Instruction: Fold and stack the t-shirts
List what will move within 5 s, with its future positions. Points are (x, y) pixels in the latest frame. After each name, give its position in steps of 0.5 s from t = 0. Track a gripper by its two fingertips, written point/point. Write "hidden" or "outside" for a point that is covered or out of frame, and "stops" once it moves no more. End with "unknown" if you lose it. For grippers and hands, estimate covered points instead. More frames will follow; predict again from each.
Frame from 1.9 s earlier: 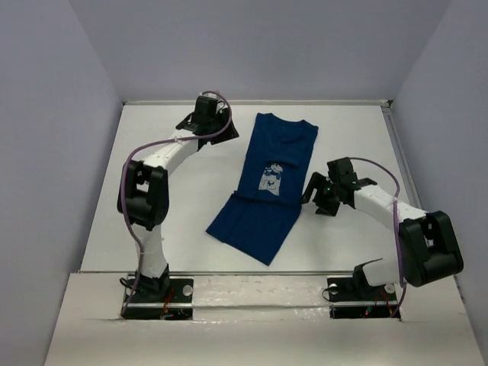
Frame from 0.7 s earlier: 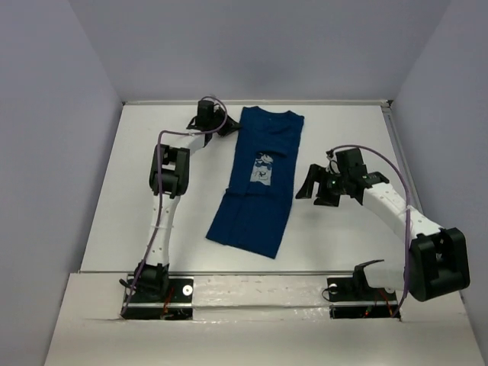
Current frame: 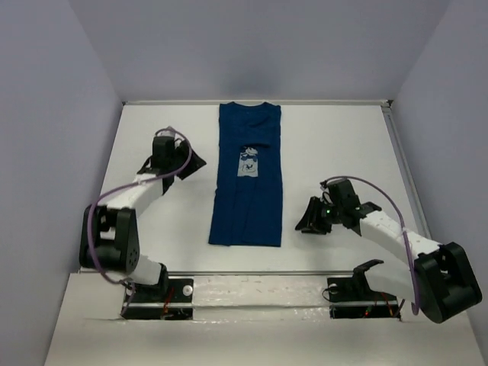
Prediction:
dark blue t-shirt: (248, 175) (248, 175) (248, 175) (250, 183) (252, 179) (253, 162) (254, 157) (254, 153) stops
robot's left gripper: (197, 168)/(205, 163) (201, 229)/(210, 223) (211, 239)/(217, 236) (215, 241)/(216, 240) (217, 233)/(218, 233) (221, 177)/(222, 177) (224, 149)/(225, 148) (223, 147)/(224, 146) (219, 141)/(224, 139) (235, 177)/(236, 177) (231, 186)/(232, 186)
robot's right gripper: (294, 228)/(300, 230) (279, 238)/(286, 243) (275, 238)/(279, 241) (278, 245)/(278, 245) (287, 241)/(287, 241) (288, 175)/(288, 175) (287, 156)/(287, 156) (283, 149)/(283, 150) (281, 141)/(281, 141) (252, 164)/(252, 164) (252, 156)/(252, 156)

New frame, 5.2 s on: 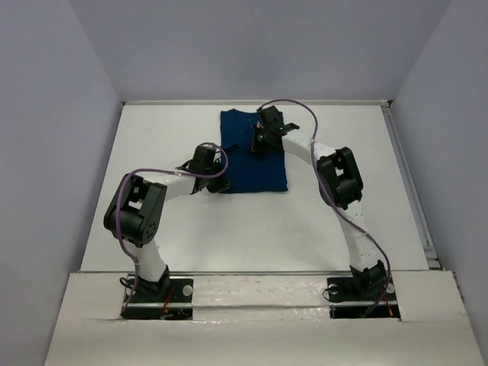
dark blue t-shirt: (253, 152) (252, 152) (252, 152) (252, 152) (252, 152) (252, 152) (252, 152) (258, 176) (259, 184) (255, 177) (258, 172)
robot's left gripper: (231, 187)/(231, 187) (229, 188)/(230, 188) (227, 185)/(227, 185) (223, 191)/(223, 190) (215, 190)/(222, 188) (220, 191)/(224, 189) (221, 191)/(222, 190) (225, 218)/(226, 218) (224, 165)/(225, 165) (217, 156)/(218, 156) (225, 145)/(226, 145)
robot's right gripper: (251, 151)/(251, 151) (260, 118)/(260, 118) (274, 168)/(274, 168) (283, 194)/(283, 194) (281, 187)/(292, 191) (283, 189)/(289, 191) (287, 191)/(287, 191) (299, 215)/(299, 215) (301, 166)/(301, 166) (287, 159)/(287, 159) (295, 153)/(295, 153)

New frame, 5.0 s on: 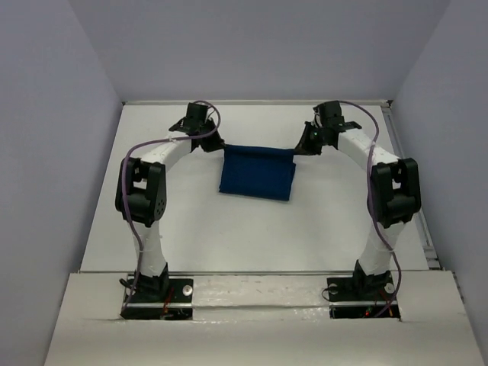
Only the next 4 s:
robot's left gripper: (224, 146)/(225, 146) (232, 144)/(233, 143) (227, 147)/(228, 147) (204, 139)/(219, 129) (233, 180)/(234, 180) (226, 185)/(226, 184) (237, 147)/(238, 147) (219, 151)/(220, 150) (214, 137)/(215, 137)
robot's right gripper: (295, 153)/(295, 153) (301, 166)/(301, 166) (296, 156)/(297, 156) (293, 140)/(293, 140) (278, 184)/(278, 184) (283, 185)/(283, 185) (274, 148)/(274, 148) (282, 153)/(282, 153) (276, 137)/(287, 144)

